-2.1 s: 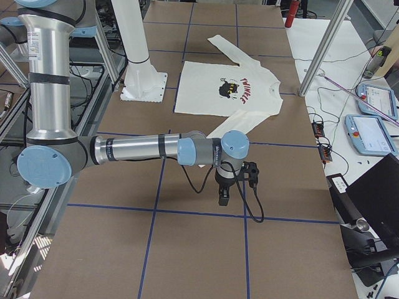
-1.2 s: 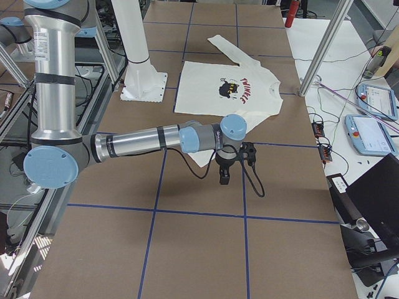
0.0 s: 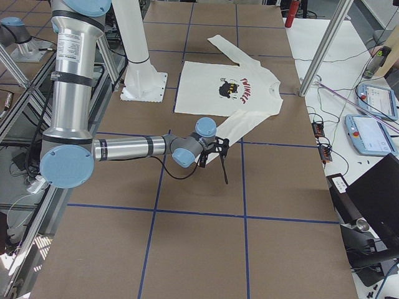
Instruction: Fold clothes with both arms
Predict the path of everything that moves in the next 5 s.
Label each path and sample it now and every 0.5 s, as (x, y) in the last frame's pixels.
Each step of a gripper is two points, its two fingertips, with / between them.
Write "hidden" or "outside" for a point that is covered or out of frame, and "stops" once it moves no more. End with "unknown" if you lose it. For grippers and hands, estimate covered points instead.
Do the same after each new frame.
cream long-sleeve shirt: (228, 95) (228, 95) (228, 95) (228, 95) (228, 95) (228, 94) (228, 92) (228, 88) (227, 85) stops
robot's left gripper: outside/(230, 1) outside/(230, 1) outside/(230, 1) outside/(230, 1) outside/(230, 1) outside/(230, 1) outside/(231, 0) outside/(231, 0) outside/(231, 0) outside/(231, 0) (232, 5)/(228, 8)
robot's right gripper: (207, 149)/(204, 164) (202, 153)/(198, 168) (200, 158)/(197, 167) (202, 161)/(199, 170) (203, 161)/(200, 170) (202, 163)/(202, 164) (214, 129)/(214, 130) (235, 78)/(235, 78) (242, 59)/(242, 59) (238, 57)/(238, 57) (238, 52)/(235, 59)

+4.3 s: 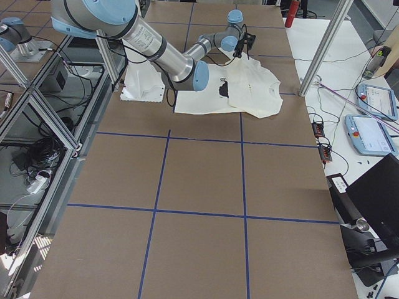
robot's left gripper: outside/(231, 0) outside/(230, 2) (228, 16)/(225, 19) (221, 27)/(220, 31) (218, 32)/(217, 35) (217, 35)/(216, 38) (217, 37)/(217, 38) (219, 38)/(219, 38) (233, 41)/(233, 41) (240, 64)/(240, 64) (233, 93)/(233, 93)
robot's right gripper: (240, 58)/(240, 58) (237, 56)/(236, 59) (240, 51)/(236, 62) (241, 73)/(235, 86) (241, 84)/(234, 98) (240, 85)/(234, 99) (240, 86)/(234, 100) (240, 88)/(233, 102) (239, 100)/(233, 115) (238, 117)/(234, 134) (238, 122)/(233, 139)

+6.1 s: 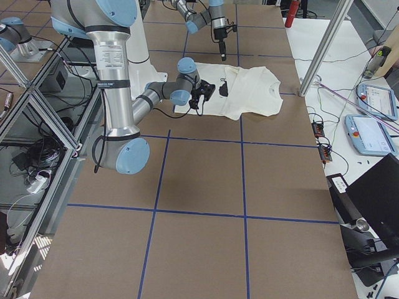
robot's left gripper: (225, 60)/(224, 62) (224, 55)/(224, 56) (224, 55)/(224, 56) (224, 55)/(224, 56) (214, 54)/(215, 56) (193, 57)/(194, 60) (183, 61)/(185, 65) (183, 62)/(185, 65) (184, 63)/(185, 65) (185, 63)/(185, 63) (183, 59)/(183, 59)
robot's right gripper: (205, 96)/(198, 108) (183, 100)/(175, 109) (179, 106)/(172, 113) (176, 111)/(175, 112) (176, 107)/(176, 107) (176, 104)/(176, 105) (176, 104)/(176, 105) (176, 104)/(176, 105) (176, 104)/(176, 105) (176, 104)/(176, 104) (172, 102)/(172, 102)

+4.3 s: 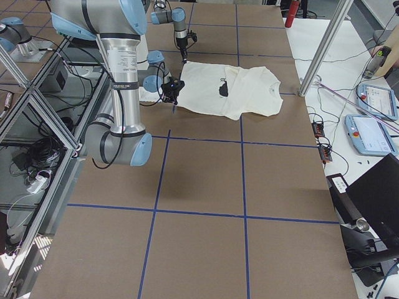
cream long-sleeve shirt: (228, 90) (223, 90) (219, 90) (223, 91) (232, 93) (239, 95) (242, 95) stops
robot's left gripper: (185, 63)/(185, 64) (184, 61)/(185, 61) (177, 55)/(177, 55) (185, 49)/(185, 49) (213, 53)/(213, 53) (235, 57)/(235, 58) (250, 63)/(250, 63) (254, 63)/(254, 63) (258, 57)/(260, 59) (256, 54)/(257, 55) (255, 54)/(256, 55)
robot's right gripper: (176, 104)/(176, 104) (175, 103)/(175, 103) (166, 100)/(166, 100) (182, 95)/(182, 95) (223, 98)/(222, 98) (250, 105)/(250, 105) (262, 113)/(262, 113) (263, 116)/(263, 117) (261, 107)/(259, 113) (231, 110)/(227, 118) (221, 113)/(217, 121)

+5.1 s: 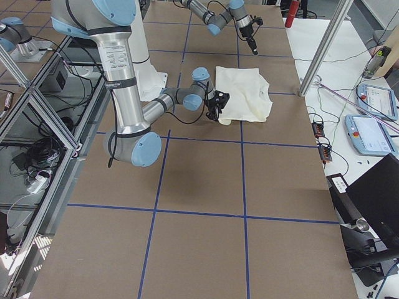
cream long-sleeve shirt: (243, 95) (242, 95) (235, 97) (216, 103) (208, 104) (203, 105) (203, 105) (204, 105) (210, 102) (222, 97) (233, 93)
robot's left gripper: (254, 54)/(256, 55) (254, 54)/(255, 55) (254, 53)/(255, 55) (251, 53)/(253, 54) (230, 59)/(234, 61) (210, 69)/(215, 73) (208, 73)/(213, 76) (210, 76)/(213, 78) (228, 71)/(228, 71) (259, 72)/(259, 72) (260, 69)/(263, 71)
robot's right gripper: (221, 114)/(217, 121) (219, 118)/(219, 119) (210, 111)/(210, 111) (177, 99)/(177, 99) (158, 97)/(156, 99) (177, 88)/(169, 98) (185, 89)/(176, 101) (186, 89)/(176, 101) (187, 90)/(178, 102) (189, 90)/(179, 102) (194, 90)/(185, 102)

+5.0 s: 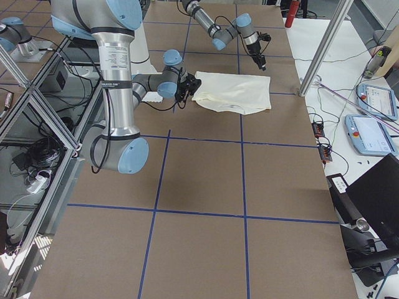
robot's left gripper: (261, 70)/(264, 71) (250, 65)/(253, 66) (250, 64)/(252, 65) (249, 64)/(252, 65) (249, 64)/(252, 65) (247, 65)/(250, 66) (218, 69)/(220, 70) (199, 72)/(203, 74) (195, 73)/(198, 76) (195, 74)/(198, 76) (195, 76)/(195, 76)
robot's right gripper: (194, 90)/(185, 102) (200, 90)/(193, 101) (203, 92)/(195, 103) (203, 95)/(195, 104) (200, 99)/(198, 102) (199, 97)/(199, 98) (198, 94)/(197, 95) stops

